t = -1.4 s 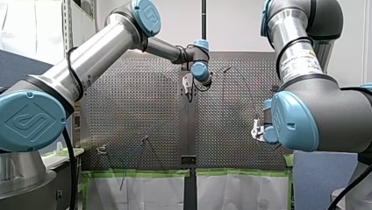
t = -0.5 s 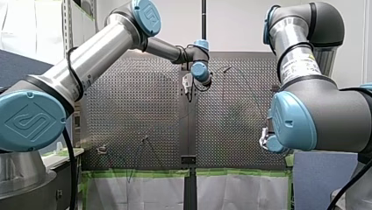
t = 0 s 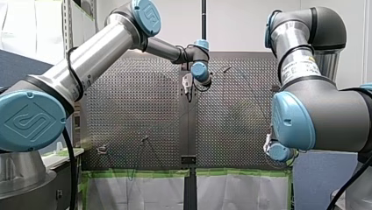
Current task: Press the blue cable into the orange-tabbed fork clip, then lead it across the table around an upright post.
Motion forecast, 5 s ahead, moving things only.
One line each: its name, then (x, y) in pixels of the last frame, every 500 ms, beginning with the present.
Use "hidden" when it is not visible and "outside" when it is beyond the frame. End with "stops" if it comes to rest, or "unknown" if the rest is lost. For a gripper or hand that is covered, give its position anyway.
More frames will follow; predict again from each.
blue cable: (183, 115) (184, 115) (185, 115) (186, 115) (181, 117) (181, 118) (180, 120) (179, 122) (177, 128) (174, 153) (170, 178)
robot's left gripper: (208, 82) (207, 82) (207, 82) (207, 82) (207, 82) (206, 83) (206, 84) (199, 88) (201, 91) (207, 76) (208, 69)
robot's right gripper: (294, 150) (292, 162) (287, 170) (275, 164) (263, 163) (265, 162) (276, 165) (275, 164) (273, 162) stops

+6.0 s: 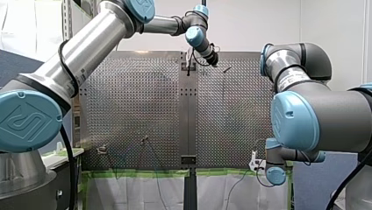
blue cable: (172, 178) (172, 177) (173, 178) (171, 178) (172, 177) (172, 174) (172, 169) (173, 164) (174, 158) (176, 151) (178, 147)
robot's left gripper: (216, 61) (218, 60) (215, 61) (214, 61) (214, 62) (212, 63) (211, 69) (210, 74) (207, 74) stops
robot's right gripper: (271, 163) (271, 163) (271, 163) (270, 163) (269, 160) (264, 149) (261, 133) (260, 119) (256, 97) (259, 82) (264, 77)

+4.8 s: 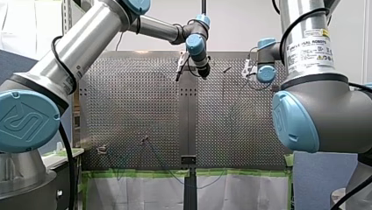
blue cable: (177, 148) (179, 147) (179, 145) (178, 144) (177, 143) (176, 142) (175, 141) (175, 141) (174, 139) stops
robot's left gripper: (206, 74) (206, 74) (206, 74) (206, 74) (210, 74) (215, 72) (222, 69) (229, 66) (229, 62) (228, 61) (223, 64)
robot's right gripper: (263, 75) (266, 79) (264, 71) (259, 64) (255, 62) (251, 61) (249, 58) (246, 57) (243, 54) stops

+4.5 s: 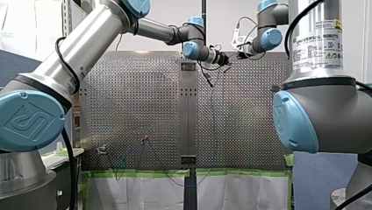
robot's left gripper: (228, 61) (223, 64) (221, 65) (215, 64) (211, 60) (213, 60) (216, 64) (215, 67) (213, 73) (213, 77) (212, 78)
robot's right gripper: (242, 53) (242, 53) (242, 53) (243, 53) (244, 55) (245, 56) (244, 60) (246, 65) (249, 73) (250, 81) (250, 86)

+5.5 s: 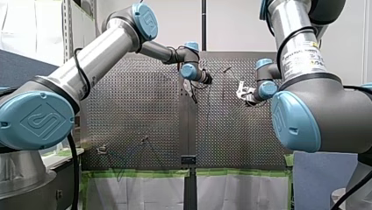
blue cable: (173, 129) (174, 124) (175, 122) (176, 121) (178, 120) (179, 119) (180, 118) (181, 117) stops
robot's right gripper: (249, 101) (250, 117) (252, 126) (254, 137) (256, 147) (257, 149) (257, 156) (258, 160) (258, 164) (258, 166) (258, 168)

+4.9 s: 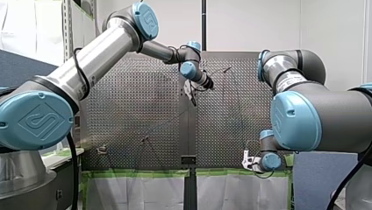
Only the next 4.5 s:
robot's left gripper: (211, 85) (210, 89) (211, 84) (214, 67) (217, 61) (218, 61) (214, 62) (213, 63) (210, 63) (205, 52)

